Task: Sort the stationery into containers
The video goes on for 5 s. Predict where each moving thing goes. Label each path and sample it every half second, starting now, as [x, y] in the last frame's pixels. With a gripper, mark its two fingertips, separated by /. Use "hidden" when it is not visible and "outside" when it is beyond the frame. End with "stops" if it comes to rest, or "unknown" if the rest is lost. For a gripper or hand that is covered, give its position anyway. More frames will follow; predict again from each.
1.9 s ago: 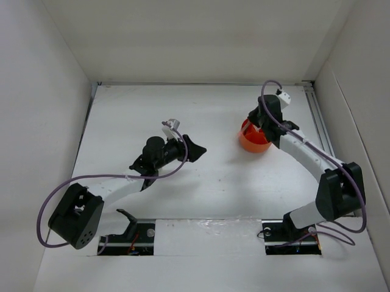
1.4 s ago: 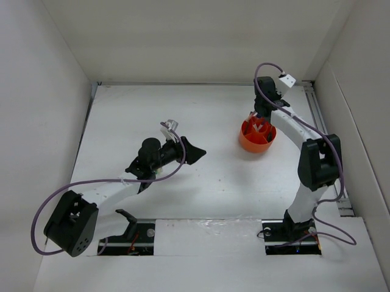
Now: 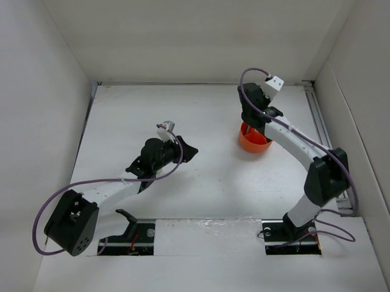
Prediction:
pale purple highlighter: hidden hidden [161, 162] [161, 162] [162, 162] [165, 162] [171, 159] [178, 155] [184, 153] stops
left gripper: [199, 150]/[194, 152] [180, 154]/[175, 155] [164, 156]/[158, 158] [164, 157]/[158, 158] [165, 157]/[160, 158] [169, 157]/[163, 159] [180, 153]/[174, 155] [193, 147]/[187, 149] [195, 143]/[190, 146] [191, 144]/[186, 148] [190, 150]/[183, 154]
right gripper: [243, 118]/[250, 122] [227, 131]/[233, 136] [214, 142]/[217, 149] [213, 141]/[216, 149] [212, 141]/[215, 148] [212, 141]/[215, 148] [209, 140]/[213, 147] [206, 140]/[212, 147] stops

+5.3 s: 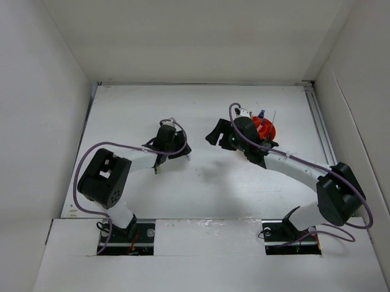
pale purple highlighter: [186, 152] [186, 153] [187, 153] [186, 156] [191, 157] [200, 153] [209, 156] [215, 157] [216, 157] [217, 155] [218, 154]
left gripper: [191, 149]/[183, 153] [189, 148]/[182, 152] [190, 150]/[184, 152] [190, 153]/[185, 154] [194, 154]/[190, 156] [202, 152]/[199, 154] [212, 154]/[209, 156] [216, 156]/[214, 158] [218, 155]/[215, 157] [218, 153]/[216, 155] [219, 151]/[216, 153]
right gripper: [205, 138]/[213, 145] [206, 137]/[214, 144] [207, 136]/[215, 144] [208, 137]/[216, 144] [207, 139]/[215, 145] [205, 142]/[213, 147] [205, 141]/[213, 147] [208, 141]/[216, 147] [211, 142]/[219, 148] [213, 142]/[219, 148] [215, 142]/[219, 148]

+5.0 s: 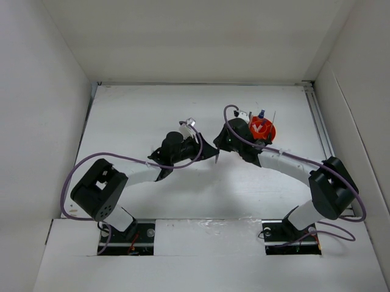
pale purple highlighter: [218, 154] [227, 143] [243, 126] [248, 123] [247, 123] hidden hidden [247, 123] stops
left gripper: [219, 151]/[216, 153] [216, 150]/[212, 153] [207, 148]/[203, 151] [201, 147]/[197, 150] [201, 149]/[197, 152] [198, 148]/[194, 151] [195, 146]/[190, 150] [174, 149]/[167, 152] [164, 152]/[154, 155] [161, 153]/[152, 156] [160, 154]/[153, 155]
right gripper: [214, 142]/[219, 148] [225, 133]/[229, 138] [242, 119]/[246, 122] [246, 118]/[250, 121] [244, 120]/[248, 123] [239, 122]/[245, 124] [234, 123]/[242, 126] [216, 137]/[221, 141] [208, 141]/[214, 145] stops

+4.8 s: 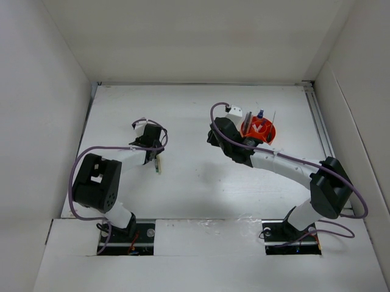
green pen: [155, 160] [160, 159] [166, 158] [176, 157] [189, 156] [194, 157] [199, 158] [204, 158] [227, 143] [249, 127] [248, 124]
yellow highlighter: [159, 165] [175, 156] [186, 144] [196, 134] [204, 126] [211, 123] [218, 119] [224, 115] stops
left gripper: [160, 154]/[152, 156] [161, 153]/[155, 155] [168, 150]/[163, 153] [179, 148]/[175, 150] [196, 146]/[192, 148] [201, 148]/[197, 150] [206, 151]/[202, 152] [210, 153]/[206, 154] [207, 152]/[203, 154] [204, 151]/[200, 153] [203, 152]/[199, 154]
right gripper: [207, 141]/[213, 145] [207, 141]/[213, 145] [206, 141]/[213, 145] [203, 139]/[211, 144] [199, 134]/[207, 142] [199, 136]/[207, 144] [200, 138]/[207, 145] [202, 139]/[208, 146] [227, 129]/[232, 134] [252, 118]/[256, 123] [247, 119]/[251, 122]

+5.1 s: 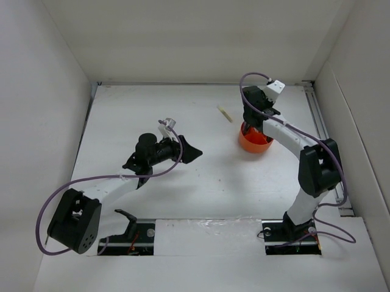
yellow highlighter: [225, 114] [227, 113] [227, 113] [227, 113] [227, 113] hidden hidden hidden hidden hidden [214, 144]
left gripper: [203, 152]/[199, 154] [202, 153]/[198, 155] [202, 151]/[199, 154] [217, 141]/[212, 145] [229, 129]/[223, 132] [237, 122]/[226, 125] [237, 118]/[224, 122] [232, 118]/[224, 121] [225, 124]/[219, 127] [215, 138]/[210, 141] [213, 146]/[209, 149]
right gripper: [246, 119]/[250, 122] [241, 126]/[246, 129] [241, 130]/[247, 134] [246, 134]/[251, 140] [246, 128]/[250, 139] [248, 128]/[252, 140] [249, 128]/[253, 141] [250, 127]/[254, 141] [250, 127]/[255, 141] [240, 130]/[247, 142] [228, 134]/[237, 144]

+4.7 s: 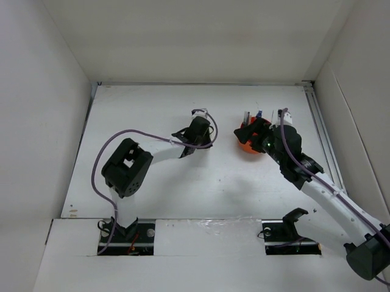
yellow highlighter: hidden [214, 144] [218, 148] [222, 142] [238, 125] hidden hidden hidden hidden hidden hidden
left gripper: [212, 145]/[207, 147] [214, 147]/[211, 150] [219, 149]/[215, 152] [223, 152]/[218, 155] [221, 152]/[215, 155] [216, 148]/[210, 153] [215, 147]/[208, 152] stops
right gripper: [234, 131]/[243, 143] [224, 136]/[233, 145] [218, 141]/[224, 147] [218, 138]/[223, 144] [236, 122]/[240, 127] [242, 122]/[246, 126] [241, 125]/[246, 128] [239, 126]/[245, 130] [238, 124]/[245, 130] [231, 129]/[240, 135] [232, 142]/[240, 152]

